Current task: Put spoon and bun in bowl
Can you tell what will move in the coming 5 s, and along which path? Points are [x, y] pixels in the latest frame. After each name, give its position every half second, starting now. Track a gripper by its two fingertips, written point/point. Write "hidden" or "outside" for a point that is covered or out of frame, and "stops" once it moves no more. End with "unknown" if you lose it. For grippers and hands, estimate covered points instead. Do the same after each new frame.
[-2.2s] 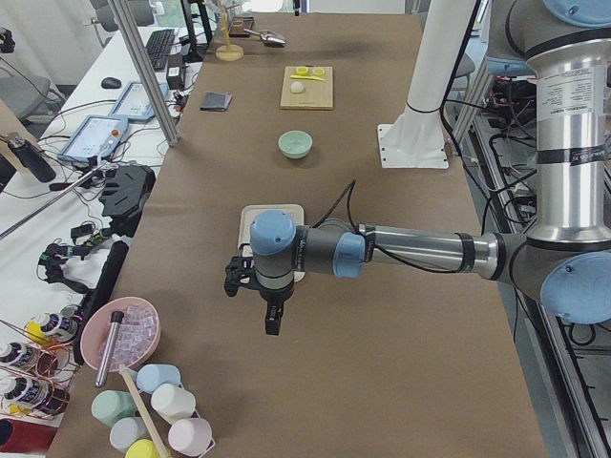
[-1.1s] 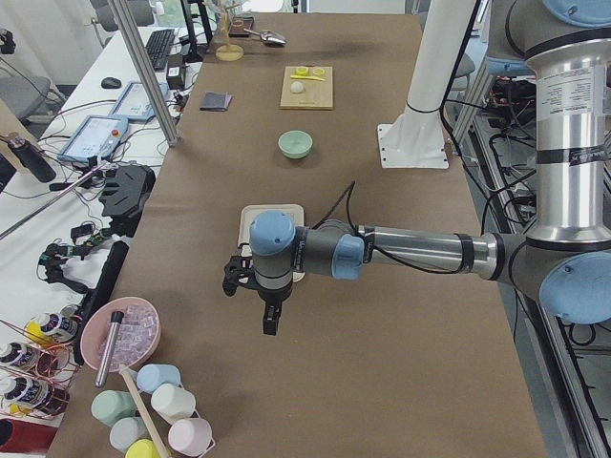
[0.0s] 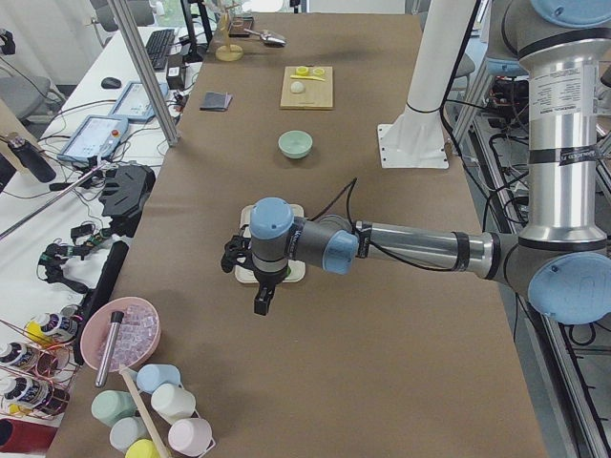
white spoon: hidden hidden hidden [277, 229] [277, 229] [277, 229] [277, 229] [277, 229] [277, 229] [274, 205] [273, 174]
robot's left gripper: [265, 309]/[276, 279] [265, 296]/[276, 266] [258, 256]/[265, 230] [260, 225]/[264, 204] [265, 228]/[267, 211] [264, 233]/[265, 220] [265, 234]/[266, 224] [266, 234]/[267, 225] [267, 234]/[268, 227] [267, 219]/[267, 216] [266, 169]/[265, 166]
robot's right gripper: [298, 13]/[294, 7] [301, 17]/[295, 11] [303, 27]/[298, 21] [300, 38]/[297, 32] [298, 48]/[295, 41] [298, 51]/[296, 44] [298, 52]/[296, 45] [299, 51]/[296, 44] [299, 51]/[297, 44] [299, 52]/[296, 45] [298, 61]/[295, 53]

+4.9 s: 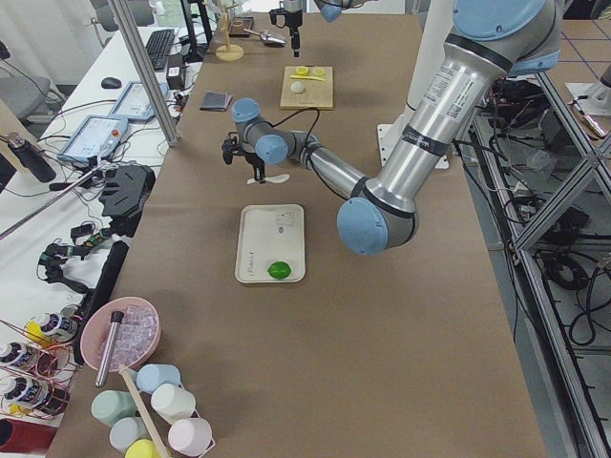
white spoon: [271, 179] [280, 161] [288, 143] stops
white round bun: [297, 87] [297, 87] [297, 87] [297, 87] [297, 87] [297, 85] [296, 100] [296, 120] [296, 137] stops
robot's left gripper: [264, 183]/[264, 180] [275, 147]/[275, 144] [282, 143]/[281, 140] [283, 143]/[283, 140] [284, 146]/[283, 135] [279, 147]/[278, 128] [266, 171]/[269, 149] [258, 203]/[265, 181] [258, 207]/[265, 184] [250, 215]/[258, 192] [239, 256]/[251, 230]
robot's right gripper: [298, 57]/[295, 49] [298, 71]/[295, 62] [299, 78]/[296, 68] [299, 84]/[296, 74] [300, 88]/[297, 80] [301, 88]/[299, 85] [297, 97]/[296, 95] [294, 127]/[294, 126] [291, 134]/[293, 128] [286, 97]/[288, 89] [286, 51]/[285, 44]

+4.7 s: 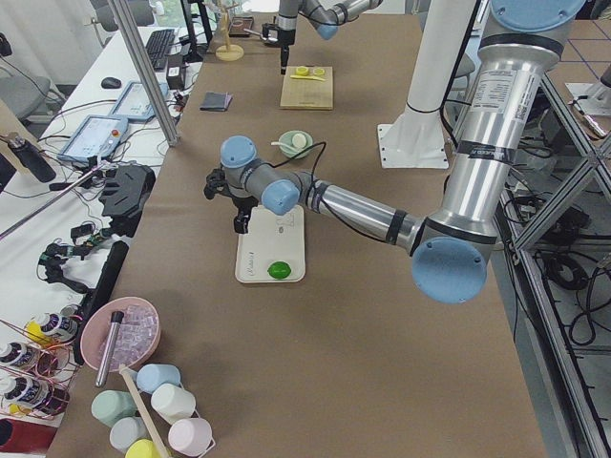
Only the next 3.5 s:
robot's left gripper: [245, 231]/[255, 207] [236, 279]/[251, 251] [255, 317]/[272, 287] [267, 329]/[283, 298] [274, 336]/[288, 304] [276, 338]/[290, 306] stops
robot's right gripper: [284, 76]/[285, 68] [291, 35]/[289, 28] [299, 19]/[295, 11] [301, 18]/[297, 11] [303, 20]/[300, 13] [309, 21]/[306, 15] stops

